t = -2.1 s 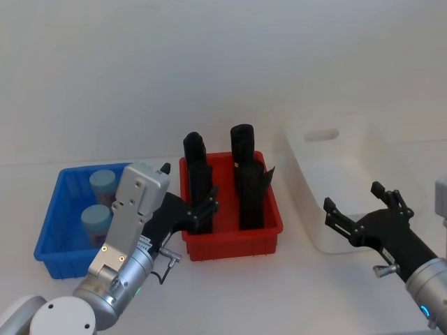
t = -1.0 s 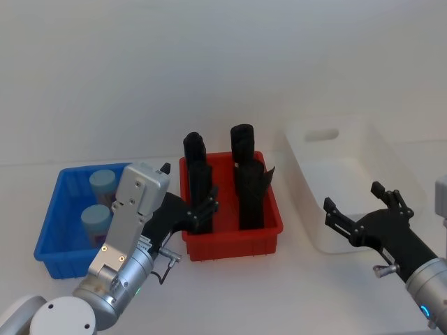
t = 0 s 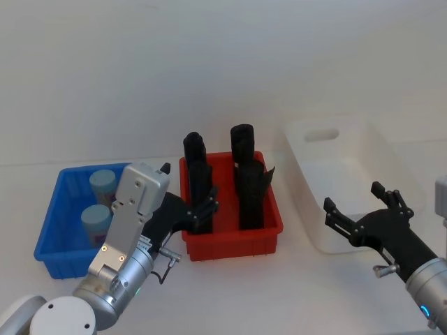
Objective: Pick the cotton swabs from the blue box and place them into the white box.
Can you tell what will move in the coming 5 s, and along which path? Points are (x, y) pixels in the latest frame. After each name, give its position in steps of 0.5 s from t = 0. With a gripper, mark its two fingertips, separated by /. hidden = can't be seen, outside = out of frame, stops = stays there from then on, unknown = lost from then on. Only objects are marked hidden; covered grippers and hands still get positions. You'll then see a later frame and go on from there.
cotton swab jar with blue lid: (98, 226) (98, 226) hidden (98, 226) (98, 226) (98, 226) (96, 226) (96, 223) (109, 211) (131, 194) (152, 177)
robot's left gripper: (167, 169)/(212, 190) (150, 169)/(196, 186) (115, 182)/(161, 192) (86, 193)/(131, 199) (78, 200)/(120, 204) (74, 210)/(115, 213) (73, 218)/(110, 220) (81, 217)/(107, 219) (86, 200)/(112, 204) (108, 178)/(135, 186) (140, 162)/(165, 174)

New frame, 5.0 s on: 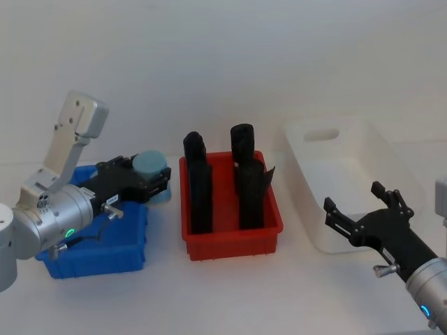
cotton swab jar with blue lid: (152, 177) (173, 176) (193, 174) (210, 173) (212, 173) (212, 173) (212, 173) (211, 172) (209, 170) (213, 167) (230, 161)
robot's left gripper: (140, 162)/(165, 174) (177, 154)/(200, 170) (195, 151)/(217, 169) (200, 151)/(222, 170) (202, 151)/(224, 170) (202, 151)/(224, 170) (202, 151)/(224, 170) (202, 151)/(224, 170) (202, 150)/(224, 170) (196, 147)/(229, 175) (196, 146)/(229, 175)
robot's right gripper: (327, 202)/(372, 186) (327, 202)/(372, 186) (323, 204)/(368, 187) (295, 212)/(336, 189) (252, 218)/(289, 187) (228, 213)/(264, 179) (209, 204)/(244, 172) (195, 195)/(224, 169) (191, 188)/(214, 168) (192, 185)/(215, 166) (210, 177)/(234, 159)

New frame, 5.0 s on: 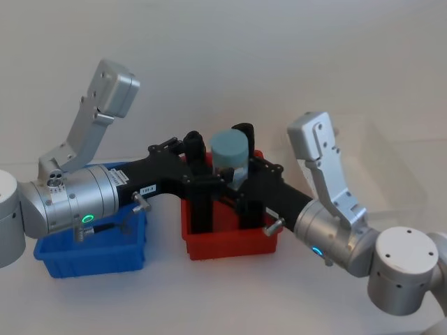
cotton swab jar with blue lid: (230, 161) (288, 144) (328, 146) (368, 148) (372, 152) (365, 171) (365, 200) stops
robot's left gripper: (196, 146)/(229, 175) (196, 146)/(229, 175) (196, 146)/(229, 175) (196, 146)/(229, 175) (196, 146)/(229, 175) (196, 146)/(229, 175) (196, 146)/(229, 175) (196, 146)/(229, 175) (196, 146)/(229, 175) (192, 151)/(227, 179) (184, 157)/(223, 183)
robot's right gripper: (210, 177)/(234, 159) (267, 158)/(294, 145) (334, 148)/(362, 140) (366, 155)/(393, 150) (353, 165)/(378, 159) (343, 169)/(366, 163) (340, 168)/(375, 159) (343, 159)/(381, 150) (355, 139)/(396, 132) (352, 150)/(393, 141) (345, 168)/(387, 157)

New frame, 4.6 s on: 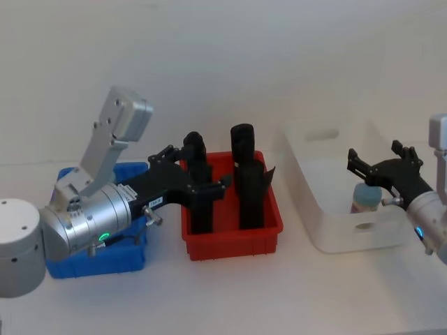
robot's left gripper: (191, 152)/(227, 180) (183, 158)/(222, 184) (174, 164)/(217, 188) (168, 170)/(213, 191) stops
robot's right gripper: (351, 153)/(392, 144) (344, 170)/(386, 159) (334, 189)/(378, 175) (327, 202)/(373, 186) (327, 202)/(373, 186) (327, 202)/(372, 186) (314, 201)/(356, 183) (290, 192)/(328, 173) (263, 189)/(296, 168) (235, 191)/(265, 168) (228, 186)/(248, 170)

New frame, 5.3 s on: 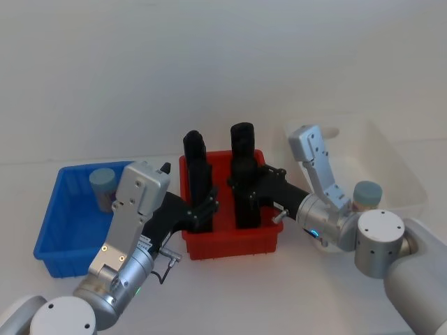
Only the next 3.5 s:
black roll of bags: (246, 193) (250, 168) (275, 136) (316, 127) (346, 138) (348, 158) (338, 175) (331, 188)
robot's right gripper: (229, 181)/(245, 169) (235, 153)/(251, 142) (257, 117)/(277, 106) (302, 102)/(324, 93) (337, 117)/(359, 110) (335, 138)/(362, 130) (326, 147)/(367, 133) (326, 148)/(367, 134)

